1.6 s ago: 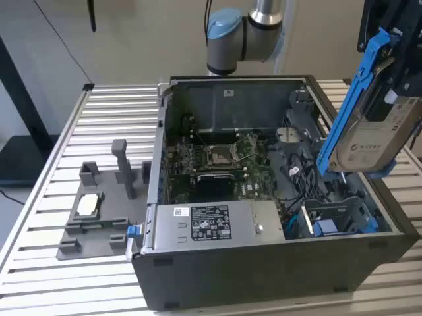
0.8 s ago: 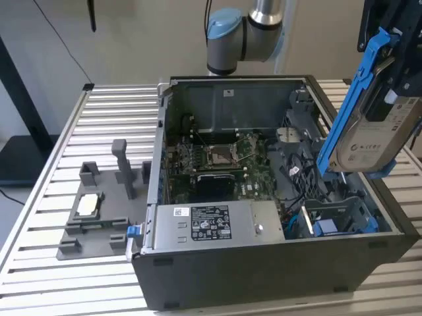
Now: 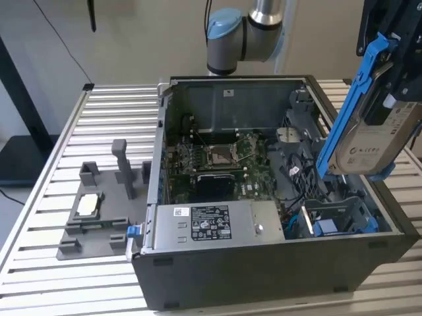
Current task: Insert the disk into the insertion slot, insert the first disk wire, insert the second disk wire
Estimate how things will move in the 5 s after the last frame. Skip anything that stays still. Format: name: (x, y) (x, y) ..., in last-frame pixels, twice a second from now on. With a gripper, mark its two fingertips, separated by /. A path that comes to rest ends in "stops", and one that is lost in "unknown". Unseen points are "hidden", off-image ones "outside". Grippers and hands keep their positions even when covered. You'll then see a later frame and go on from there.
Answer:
hard disk in blue caddy: (379, 115) (377, 121) (376, 127) (374, 133) (372, 139) (369, 146) (365, 152) (362, 159) (358, 165) (355, 171) (353, 175)
black two-finger gripper: (374, 123)/(369, 113) (372, 130)/(367, 120) (371, 137)/(365, 127) (369, 144)/(364, 134) (367, 151)/(362, 140) (365, 156)/(360, 145) (362, 162)/(357, 151) (359, 168)/(354, 157) (356, 174)/(351, 164) (353, 180)/(348, 170) (351, 184)/(347, 173)

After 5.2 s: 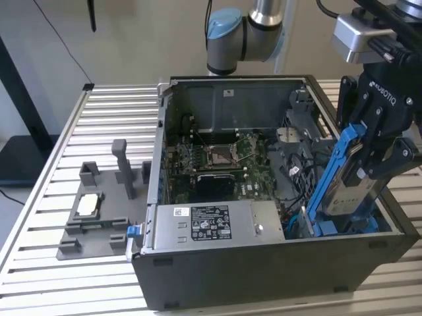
hard disk in blue caddy: (352, 176) (350, 180) (349, 182) (347, 189) (345, 197) stops
black two-finger gripper: (351, 186)/(346, 174) (349, 189)/(344, 178) (348, 191)/(343, 180) (347, 194)/(341, 179) (349, 196)/(339, 176) (351, 198)/(337, 174) (354, 201)/(333, 168) (352, 199)/(334, 171) (350, 196)/(338, 176) (347, 192)/(342, 181) (347, 192)/(342, 181)

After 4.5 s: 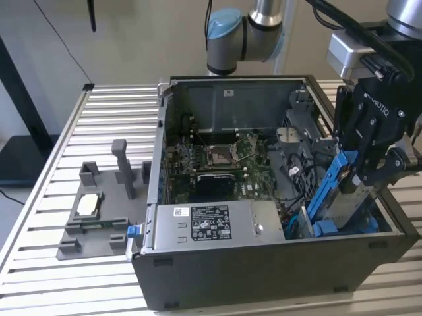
hard disk in blue caddy: (345, 195) (345, 195) (345, 195) (345, 195) (340, 204) (335, 216) (328, 231) stops
black two-finger gripper: (347, 192)/(342, 181) (347, 192)/(342, 181) (347, 192)/(342, 181) (347, 192)/(342, 181) (346, 191)/(338, 176) (344, 190)/(333, 169) (344, 187)/(331, 164) (347, 180)/(335, 158) (352, 177)/(341, 156) (356, 175)/(345, 154) (355, 174)/(344, 153)

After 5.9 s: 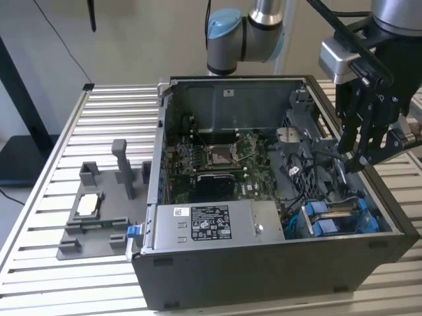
black two-finger gripper: (353, 171)/(342, 152) (352, 171)/(343, 155) (350, 170)/(345, 159) (351, 173)/(347, 165) (353, 178)/(349, 170) (354, 181)/(351, 173) (353, 182)/(350, 174) (352, 183)/(348, 175) (350, 183)/(346, 175) (347, 184)/(344, 176) (346, 185)/(343, 177)

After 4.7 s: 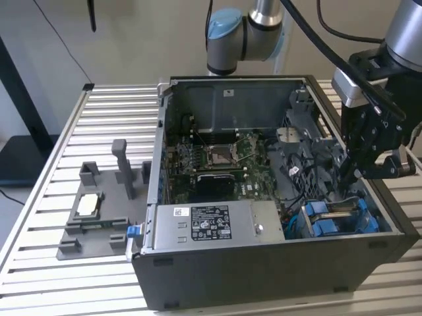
black two-finger gripper: (346, 184)/(343, 176) (346, 185)/(343, 177) (346, 185)/(343, 178) (346, 186)/(343, 178) (346, 186)/(343, 178) (345, 186)/(342, 178) (345, 186)/(341, 179) (343, 187)/(340, 179) (343, 189)/(340, 181) (344, 194)/(340, 186) (347, 198)/(344, 190)

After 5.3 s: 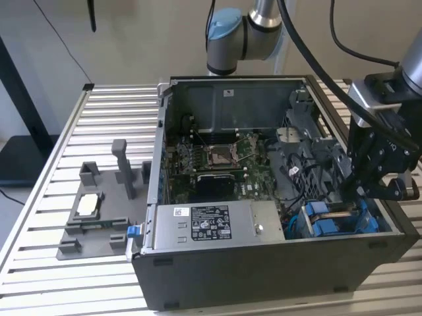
black two-finger gripper: (349, 200)/(345, 192) (349, 202)/(346, 194) (349, 203)/(345, 196) (348, 205)/(345, 197) (347, 206)/(344, 198) (347, 207)/(344, 199) (347, 208)/(344, 200) (347, 209)/(344, 201) (353, 200)/(348, 189) (359, 192)/(353, 178) (363, 184)/(357, 169)

